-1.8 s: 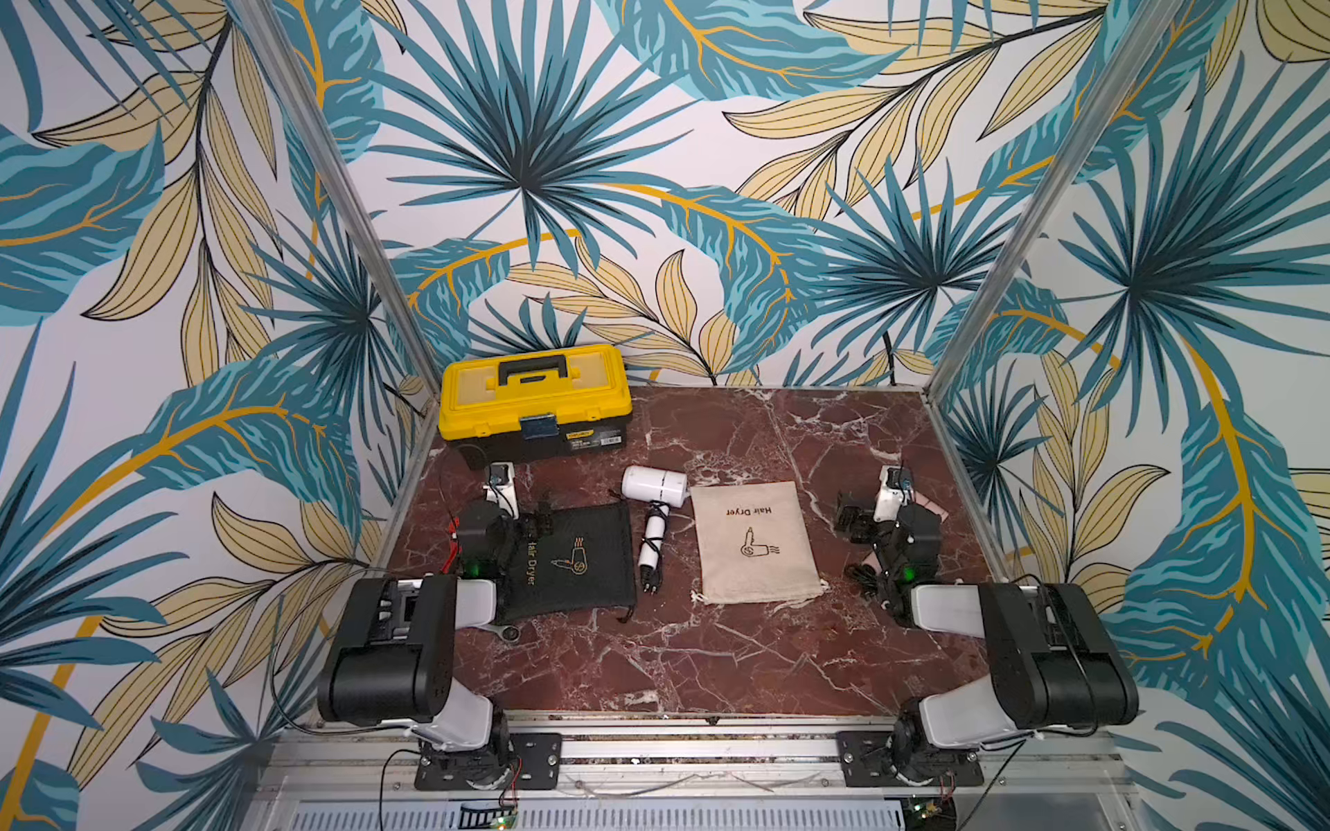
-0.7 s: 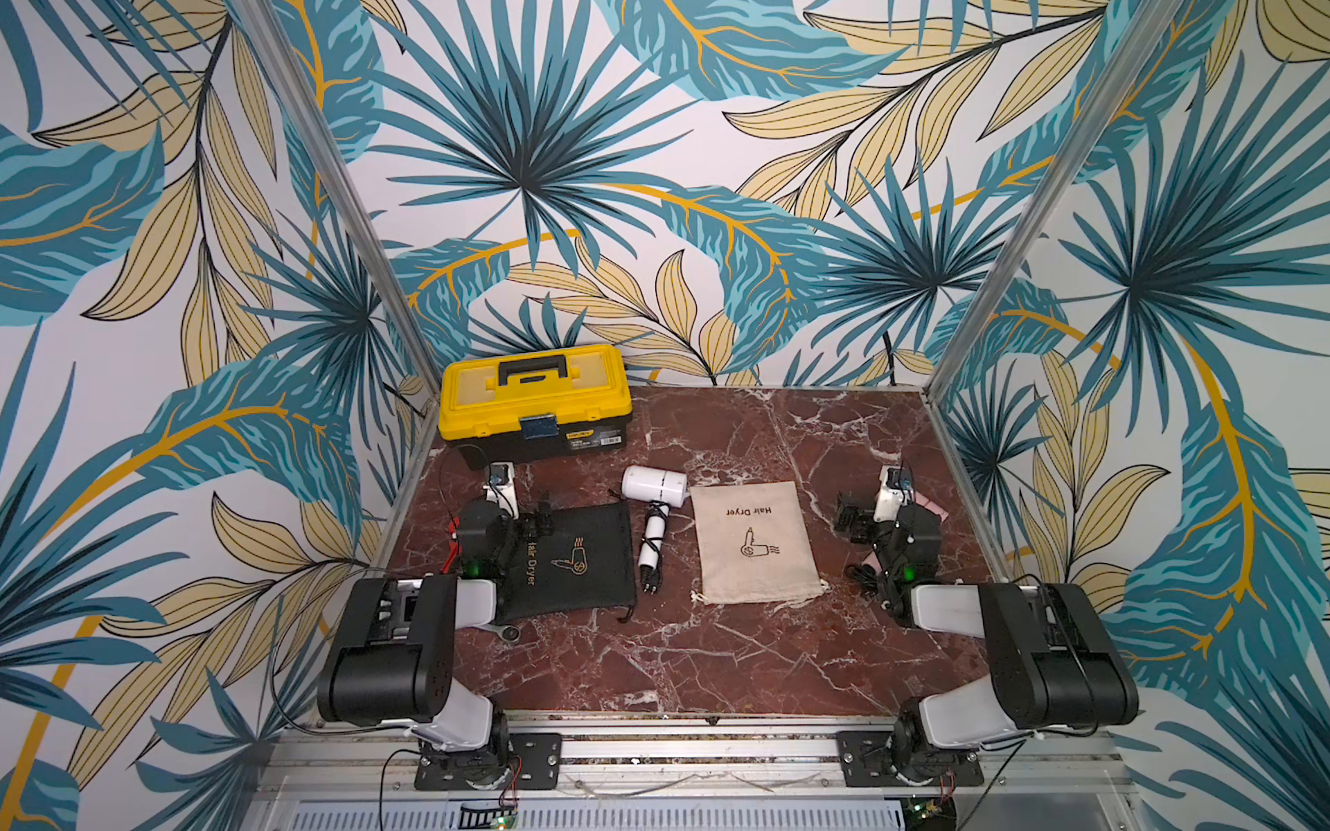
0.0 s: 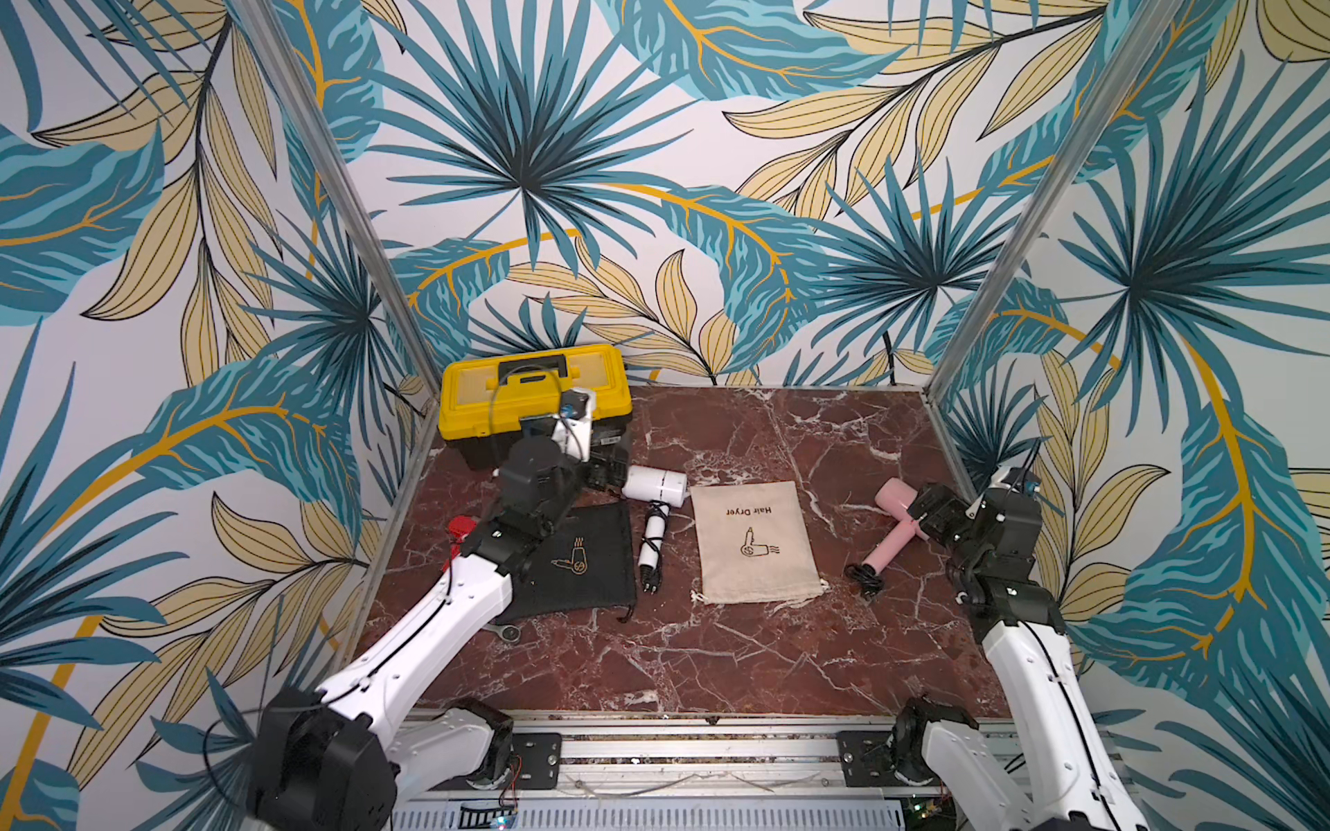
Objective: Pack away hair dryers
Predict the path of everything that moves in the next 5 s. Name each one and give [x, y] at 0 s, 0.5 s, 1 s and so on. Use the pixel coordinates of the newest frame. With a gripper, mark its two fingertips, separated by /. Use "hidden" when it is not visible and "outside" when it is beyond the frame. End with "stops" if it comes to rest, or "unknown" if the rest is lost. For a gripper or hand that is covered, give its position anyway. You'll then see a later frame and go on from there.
pink hair dryer: [891, 528] [891, 528] [891, 525] [887, 520] [885, 522] [851, 504] [804, 500] [790, 498] stops
robot's left gripper: [574, 418]/[629, 434] [710, 473]/[749, 508] [720, 476]/[757, 512] [720, 481]/[756, 516] [720, 481]/[756, 516] [724, 466]/[762, 499] [707, 428]/[741, 454] [735, 462]/[756, 479] [746, 473]/[757, 483] stops
robot's right gripper: [923, 486]/[966, 516] [895, 556]/[923, 581] [880, 542]/[907, 565] [869, 528]/[891, 548] [872, 536]/[886, 546] [868, 515]/[883, 520] [806, 524]/[820, 519] [799, 513]/[811, 504] [786, 515]/[797, 504] stops

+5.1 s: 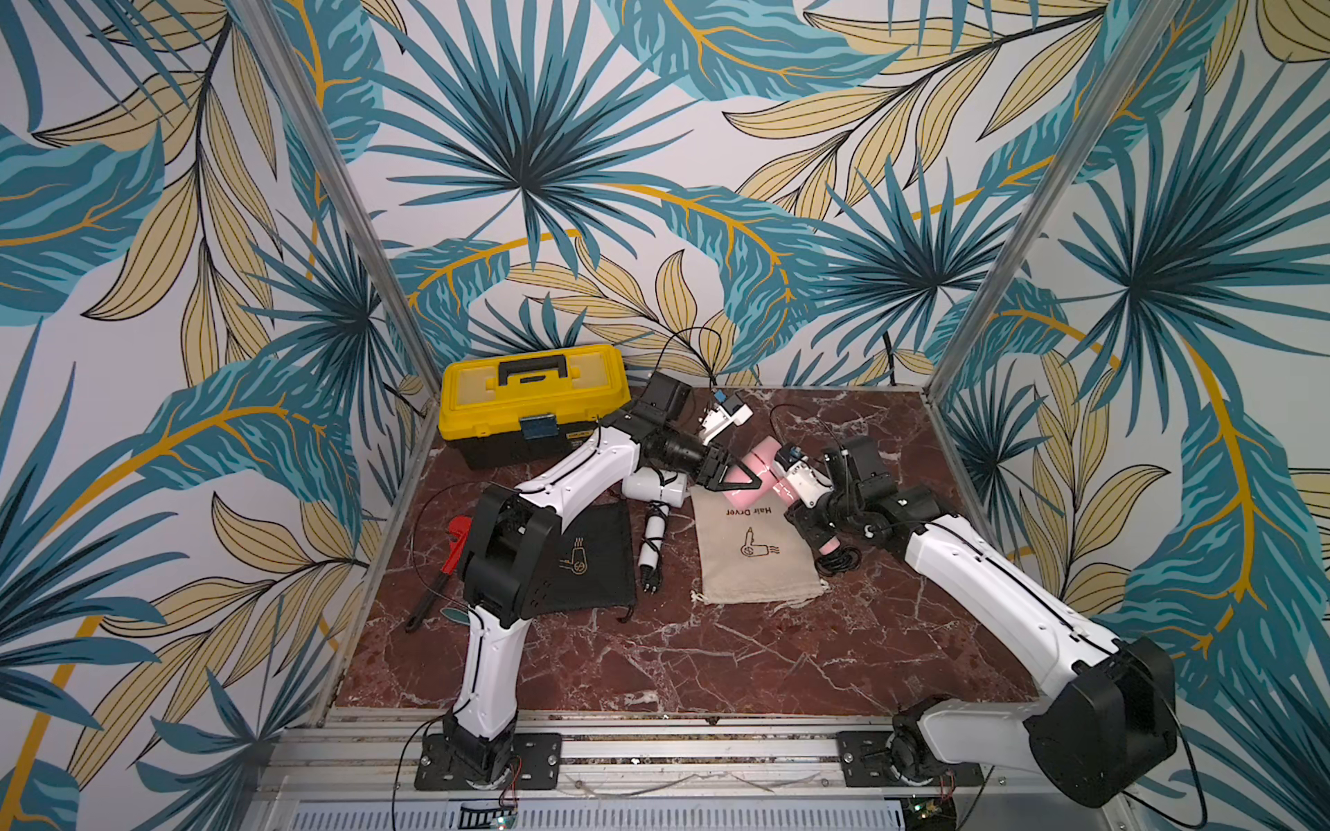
pink hair dryer: [781, 497] [784, 494] [788, 497] [790, 497] [791, 497] [785, 494] [776, 488] [770, 476] [769, 469] [772, 457] [775, 447]
robot's left gripper: [750, 478]/[760, 486] [753, 474]/[764, 482] [759, 473]/[771, 481] [764, 469]/[777, 478] [764, 467]/[777, 475] [756, 486]/[768, 488] [748, 451]/[756, 455] [745, 444]/[751, 449] [745, 439]/[752, 444] [743, 429]/[758, 434] [746, 406]/[763, 413]
robot's right gripper: [788, 514]/[801, 504] [787, 512]/[801, 504] [790, 513]/[805, 506] [792, 511]/[807, 507] [792, 510]/[806, 505] [785, 467]/[820, 453] [787, 500]/[806, 494] [779, 514]/[784, 513] [775, 507]/[779, 508] [779, 490]/[784, 492] [778, 475]/[783, 479]

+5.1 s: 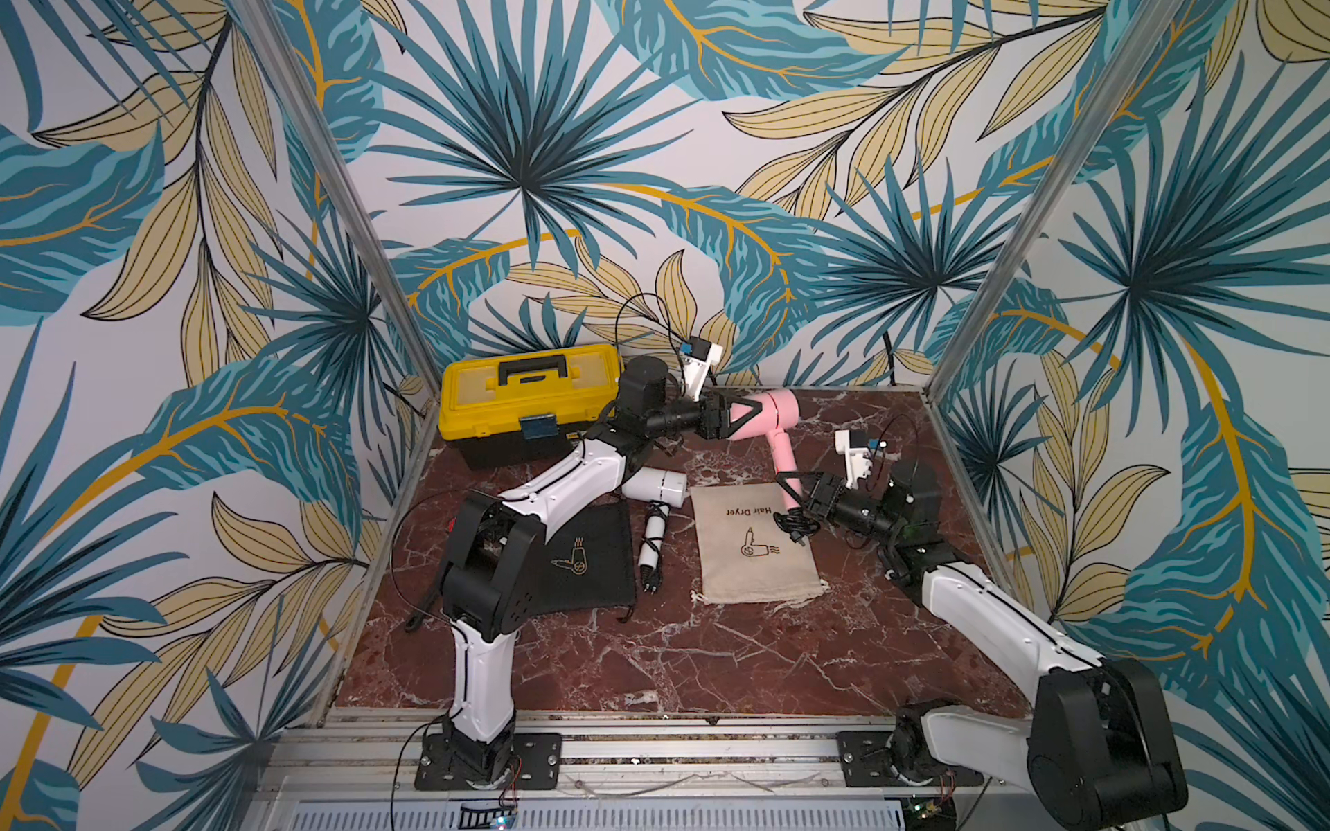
pink hair dryer: [775, 445] [762, 454] [748, 463] [746, 462] [741, 458] [740, 453] [745, 428] [763, 404] [779, 411] [798, 448] [817, 487]
robot's left gripper: [746, 407]/[763, 413] [749, 429]/[755, 436] [737, 458]/[735, 458] [736, 459]/[735, 459] [735, 455]/[736, 456] [732, 451]/[734, 452] [741, 420]/[747, 421] [765, 389]/[778, 393] [775, 384]/[790, 391] [764, 405]/[796, 421] [684, 401]/[729, 419]
robot's right gripper: [778, 476]/[783, 479] [783, 504]/[792, 501] [783, 491]/[789, 483] [782, 488]/[788, 480] [774, 485]/[781, 479] [769, 479]/[776, 474] [770, 451]/[779, 448] [771, 422]/[781, 420] [778, 418]/[788, 416] [816, 473]/[826, 473] [828, 502]/[838, 503]

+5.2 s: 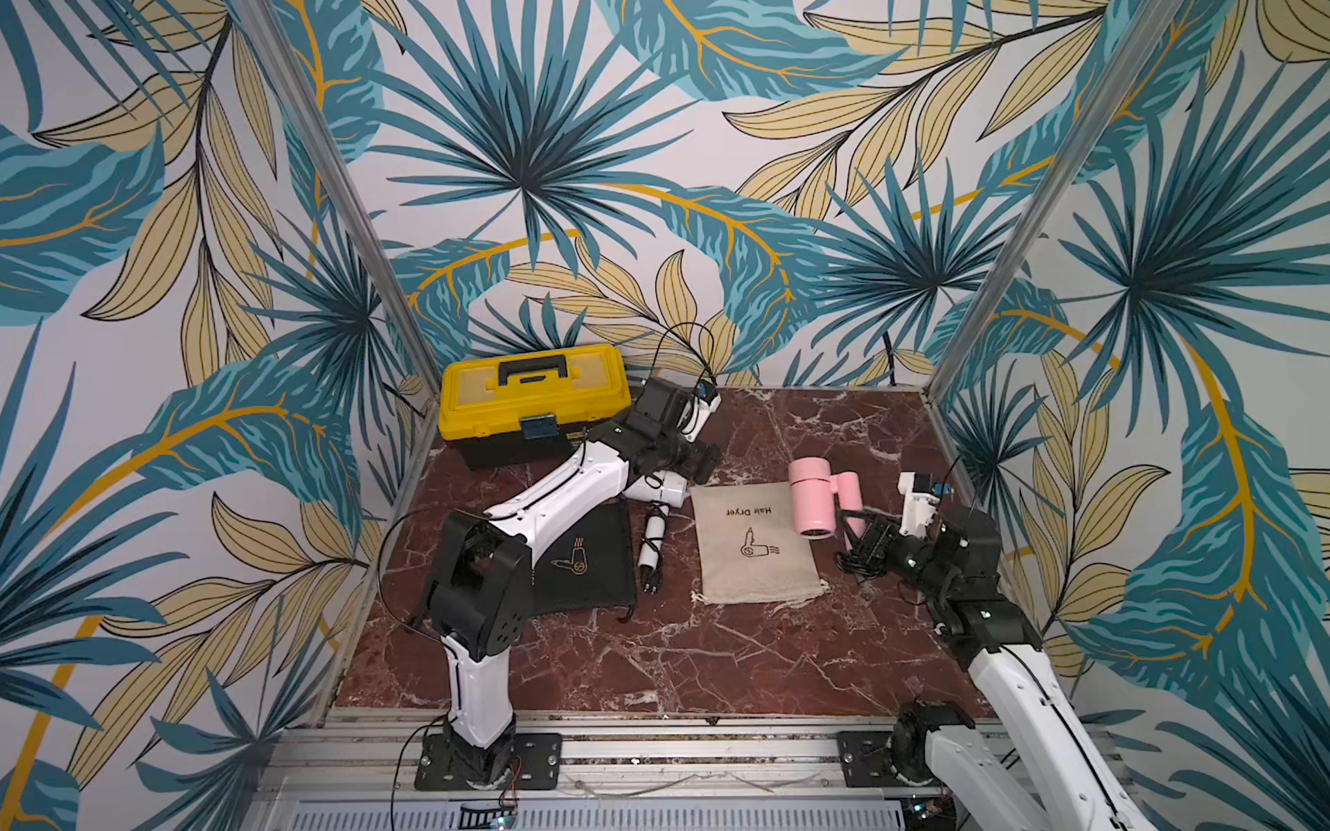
pink hair dryer: [825, 503] [862, 507] [868, 513] [869, 517] stops
robot's left gripper: [687, 441]/[722, 462] [731, 528]/[747, 554] [733, 577]/[746, 597] [744, 572]/[750, 580] [743, 548]/[751, 556] [750, 531]/[764, 555] [730, 547]/[738, 570] [730, 556]/[735, 574] stops
robot's right gripper: [840, 514]/[852, 517] [873, 516]/[885, 523] [885, 516]/[897, 525] [875, 525]/[886, 534] stops

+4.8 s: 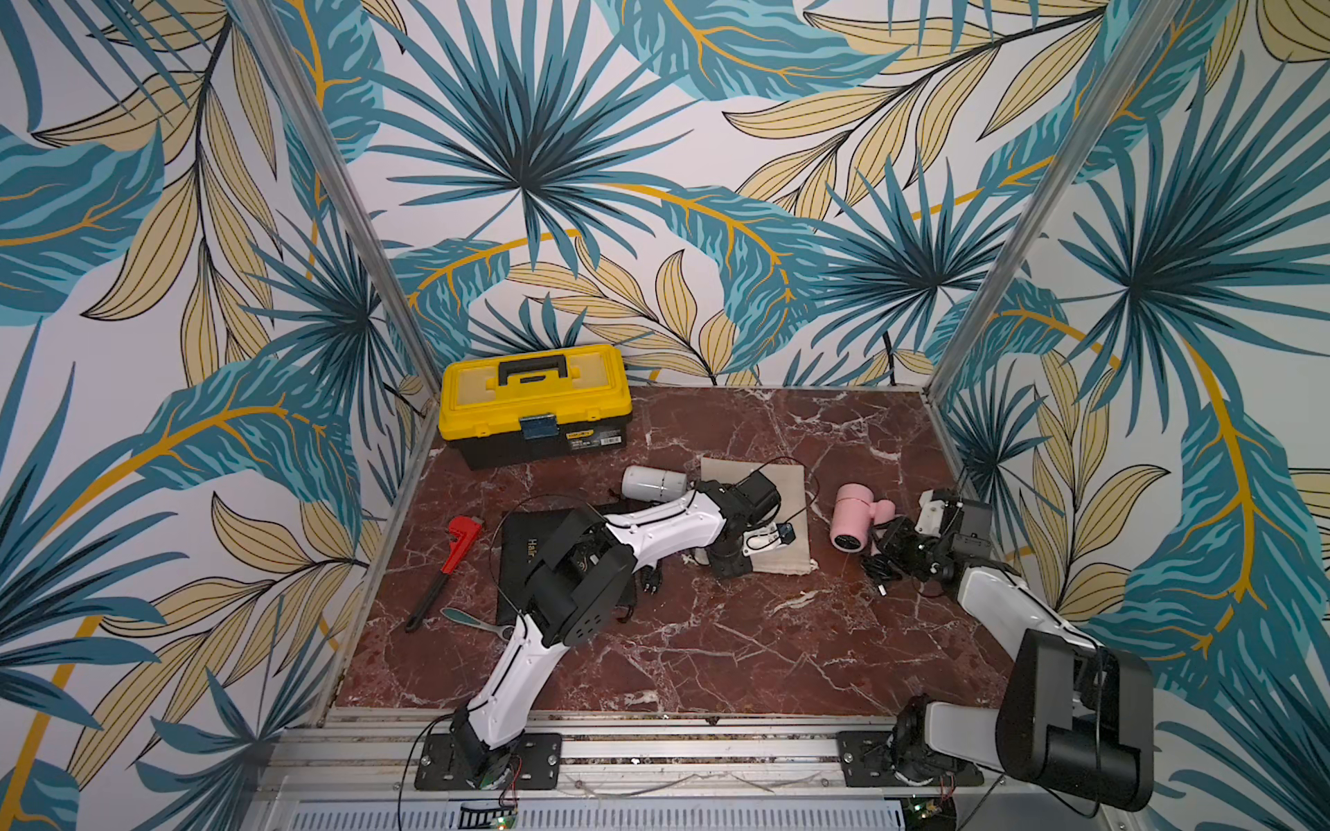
robot's left gripper: [729, 563]/[731, 570] [728, 559]/[731, 573] [730, 555]/[733, 569] [730, 555]/[734, 569] [732, 557]/[735, 570] [732, 557]/[736, 571] [733, 558]/[737, 573] [731, 561]/[734, 574] [731, 565]/[733, 571] [736, 566]/[737, 568] [753, 524]/[754, 524]

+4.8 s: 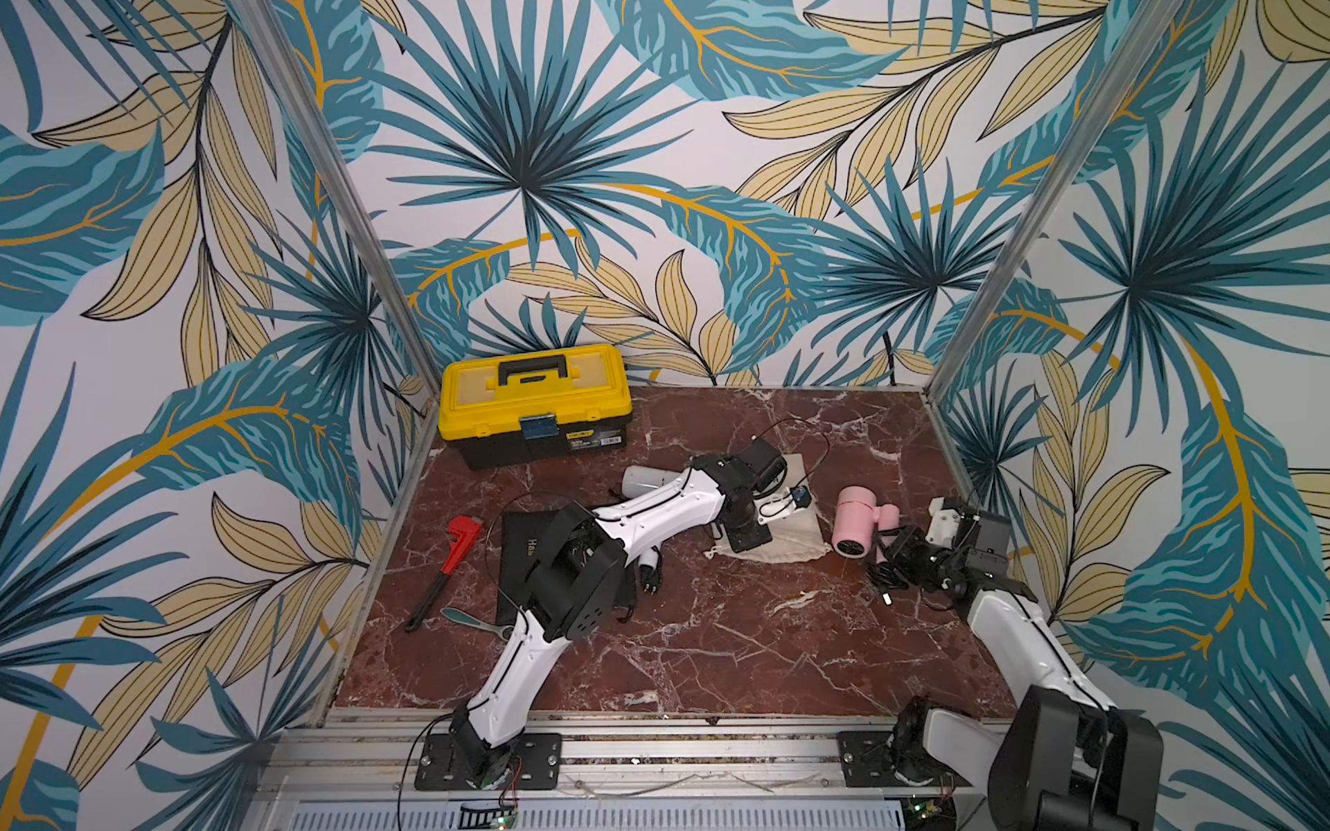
pink hair dryer: [864, 528] [839, 526] [806, 539] [785, 546] [792, 540] [798, 537] [802, 533] [801, 534] stops
robot's left gripper: [752, 537]/[753, 538] [754, 512]/[754, 513] [765, 495]/[765, 495] [774, 494]/[774, 494] [778, 505]/[778, 506] [787, 522]/[787, 523] [795, 530]/[795, 530] [795, 552]/[795, 553] [798, 548]/[798, 549] [796, 541]/[796, 542] [790, 535]/[790, 535]
robot's right gripper: [875, 536]/[886, 545] [854, 536]/[863, 544] [806, 557]/[815, 563] [798, 549]/[807, 555] [802, 535]/[810, 542] [804, 535]/[813, 543] [807, 522]/[816, 530] [802, 527]/[809, 535] [799, 522]/[807, 533] [799, 528]/[811, 544] [824, 561]/[836, 573]

